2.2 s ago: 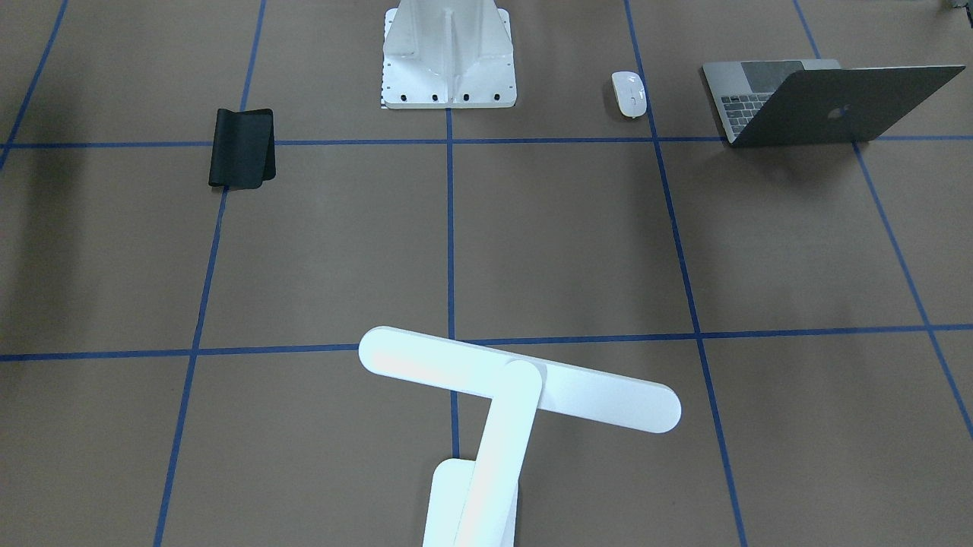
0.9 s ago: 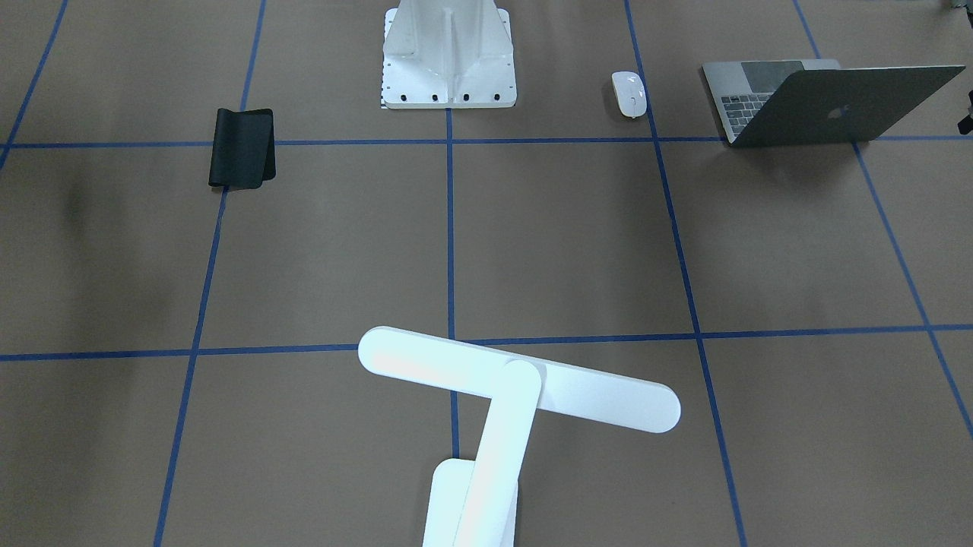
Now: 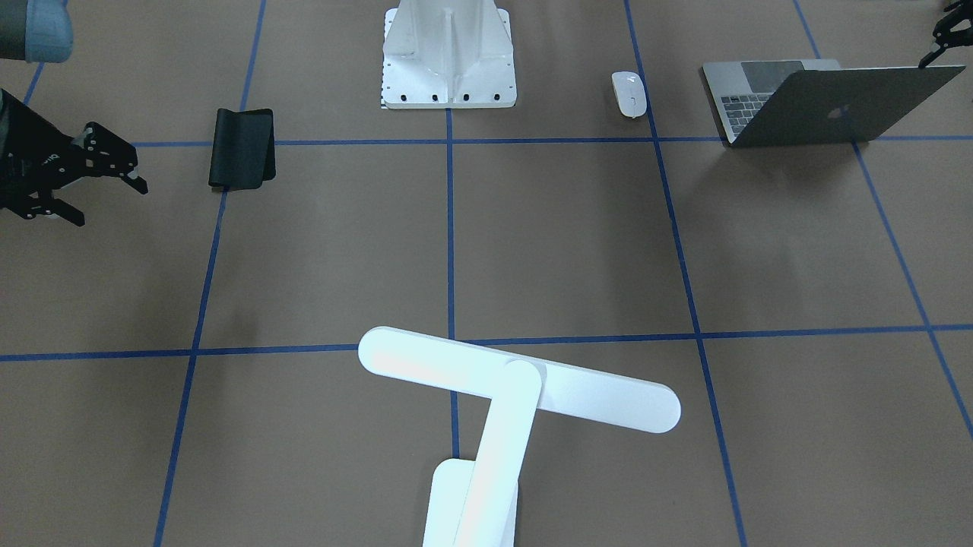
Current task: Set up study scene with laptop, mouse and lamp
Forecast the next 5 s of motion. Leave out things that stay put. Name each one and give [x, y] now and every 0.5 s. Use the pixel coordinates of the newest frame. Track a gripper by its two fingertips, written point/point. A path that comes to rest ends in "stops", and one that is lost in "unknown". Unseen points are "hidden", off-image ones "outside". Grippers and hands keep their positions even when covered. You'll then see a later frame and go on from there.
robot's left gripper: [971, 100]/[924, 67] [936, 89]/[896, 50] [902, 92]/[870, 48] [879, 97]/[853, 51] [857, 102]/[838, 59] [838, 106]/[825, 69] [827, 102]/[819, 73] [828, 96]/[822, 74] [826, 82]/[825, 79] [829, 74]/[829, 71] [838, 74]/[837, 71]
robot's right gripper: [142, 190]/[84, 219] [161, 183]/[105, 213] stops

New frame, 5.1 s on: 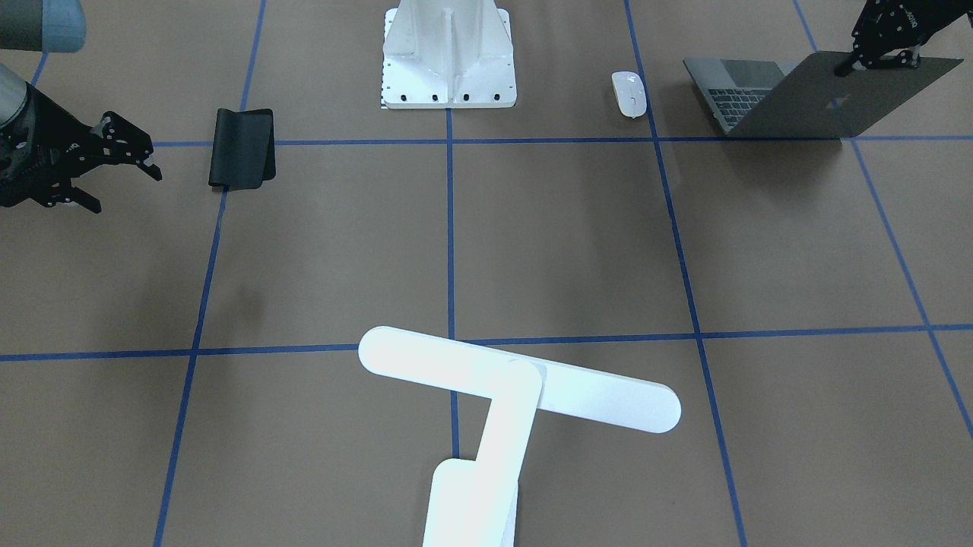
grey laptop: [812, 94] [814, 123] [785, 171] [738, 229] [699, 266] [667, 281] [636, 296] [615, 306] [604, 310] [599, 311] [596, 311]
robot's left gripper: [840, 75]/[838, 72] [834, 112]/[832, 110] [796, 159]/[795, 156] [728, 210]/[727, 207] [673, 249]/[672, 246] [634, 281]/[633, 278] [587, 292]/[587, 289] [574, 306]/[574, 302] [568, 317]/[568, 314] [565, 324]/[559, 297] [579, 298]/[564, 248]
robot's right gripper: [157, 177]/[101, 206] [145, 179]/[87, 206] [136, 180]/[78, 207] [133, 181]/[74, 206] [132, 180]/[73, 205] [135, 174]/[76, 199] [136, 172]/[78, 196] [136, 173]/[77, 197] [136, 175]/[78, 198] [137, 174]/[79, 198] [143, 171]/[86, 194]

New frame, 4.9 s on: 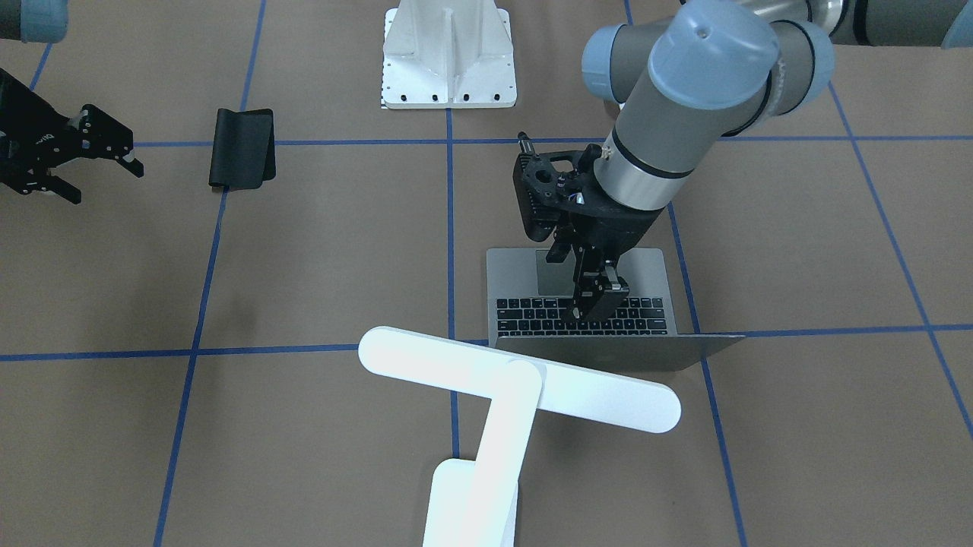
robot's left gripper: [568, 315]/[556, 265] [644, 219]/[609, 166] [694, 185]/[637, 154] [718, 161]/[661, 144] [725, 157]/[669, 141] stops
robot's right gripper: [140, 172]/[82, 197] [179, 153]/[126, 171] [236, 132]/[185, 144] [236, 121]/[186, 131] [243, 112]/[195, 123] [247, 112]/[204, 127] [243, 115]/[202, 129] [238, 116]/[206, 127] [239, 116]/[207, 126] [238, 117]/[208, 126] [230, 119]/[220, 122]

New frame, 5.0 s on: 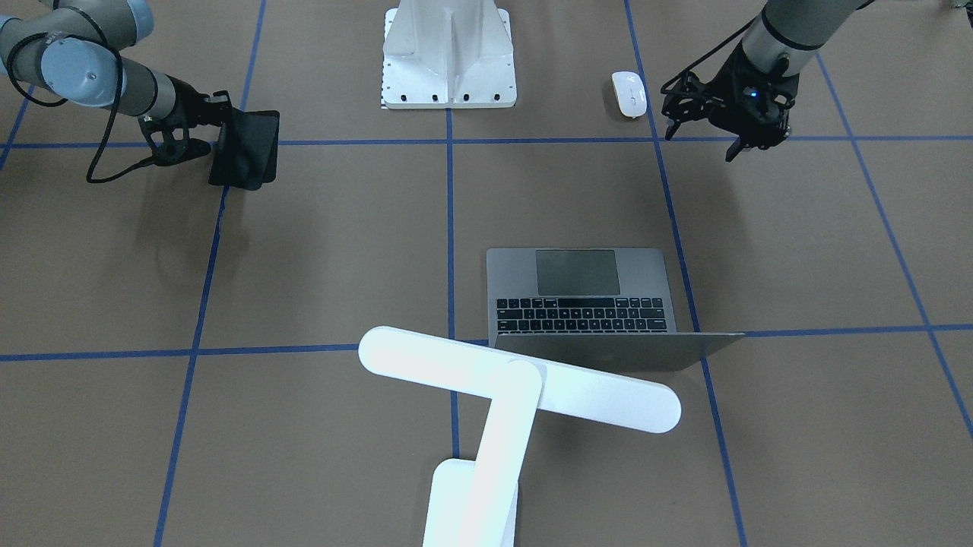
black mouse pad: [245, 149] [246, 150] [247, 152] [247, 154] [220, 172] [221, 194] [234, 217] [284, 255] [317, 277] [338, 289] [359, 302]
robot's left gripper: [725, 157]/[670, 137] [725, 157]/[670, 136] [725, 156]/[670, 135] [724, 155]/[669, 134] [724, 153]/[669, 132] [727, 153]/[672, 133] [735, 151]/[680, 134] [740, 149]/[684, 139] stops
robot's right gripper: [230, 119]/[220, 122] [229, 119]/[221, 121] [227, 121]/[223, 122] [224, 124]/[223, 125] [218, 130]/[218, 131] [217, 146]/[215, 147] [225, 149]/[223, 149] [273, 184]/[271, 185] [306, 208]/[304, 209] [329, 195]/[326, 196] [344, 190]/[314, 199]

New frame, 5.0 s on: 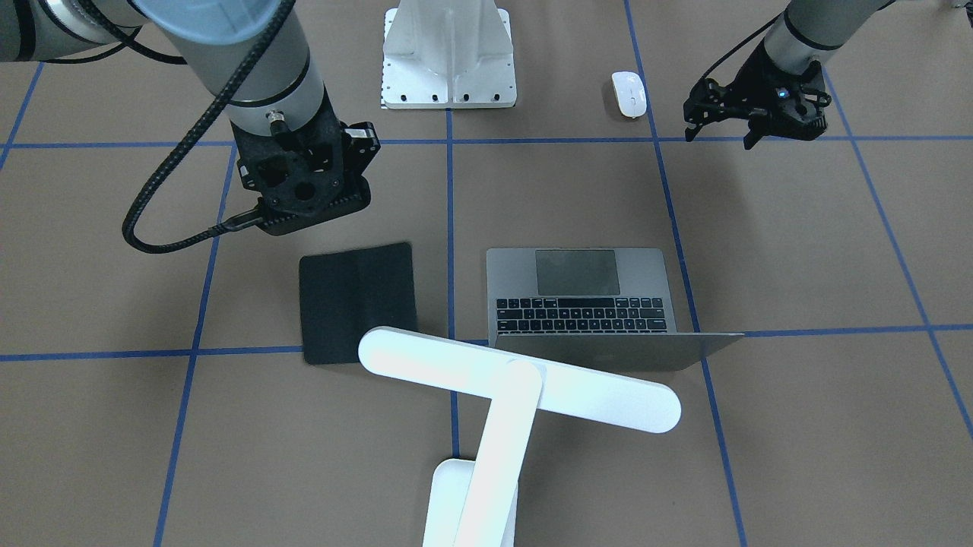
black mouse pad: [359, 302] [358, 314] [357, 325] stops
robot's left gripper: [744, 144]/[690, 136] [741, 142]/[687, 136] [722, 130]/[672, 125] [697, 109]/[650, 107] [679, 88]/[635, 87] [656, 90]/[613, 89] stops
robot's right gripper: [344, 190]/[314, 199] [353, 178]/[279, 201] [312, 188]/[241, 216] [289, 193]/[220, 221] [279, 192]/[210, 219] [271, 186]/[202, 213] [272, 187]/[202, 213] [275, 187]/[206, 214] [280, 185]/[212, 213] stops

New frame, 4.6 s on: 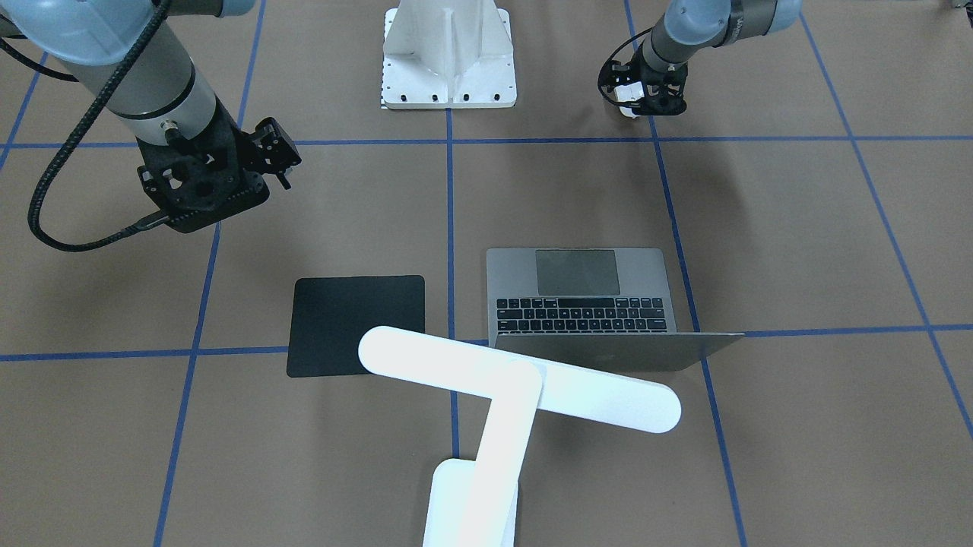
white computer mouse: [628, 94] [628, 94] [628, 94] [627, 94] [625, 91] [622, 87] [612, 102] [601, 120] [569, 154] [536, 189] [512, 214]
robot's left gripper: [652, 89]/[611, 89] [648, 92]/[609, 91] [643, 90]/[610, 90] [640, 90]/[610, 89] [636, 86]/[607, 86] [633, 81]/[604, 80] [634, 90]/[605, 89] [613, 113]/[582, 110] [596, 145]/[560, 141] [561, 188]/[523, 182] [510, 215]/[471, 209]
robot's right gripper: [283, 184]/[215, 212] [286, 183]/[218, 211] [287, 182]/[219, 211] [286, 181]/[218, 210] [284, 182]/[216, 210] [270, 188]/[201, 217] [191, 212]/[110, 241] [85, 224]/outside [29, 225]/outside outside outside

